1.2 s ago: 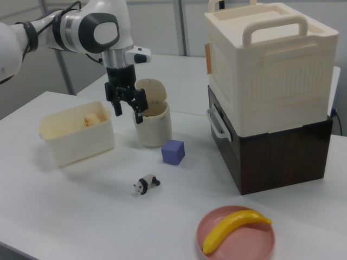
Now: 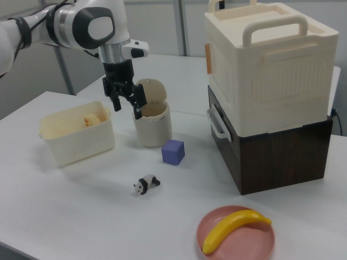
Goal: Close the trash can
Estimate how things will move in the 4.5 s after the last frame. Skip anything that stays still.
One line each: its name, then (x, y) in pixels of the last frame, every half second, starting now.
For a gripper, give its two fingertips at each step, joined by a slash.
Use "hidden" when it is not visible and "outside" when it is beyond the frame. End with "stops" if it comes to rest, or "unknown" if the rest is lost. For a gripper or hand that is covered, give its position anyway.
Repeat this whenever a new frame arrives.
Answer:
cream trash can lid: (151, 91) (151, 91) (151, 91) (151, 91) (151, 91) (151, 95) (151, 102) (151, 108) stops
gripper: (139, 119)/(120, 112) (137, 113)/(117, 106) (137, 106)/(124, 101) (135, 91)/(135, 91) (146, 73)/(145, 73) (153, 81)/(153, 81) (151, 99)/(151, 99) (151, 110)/(151, 110) (145, 93)/(141, 92) (124, 102)/(104, 97)

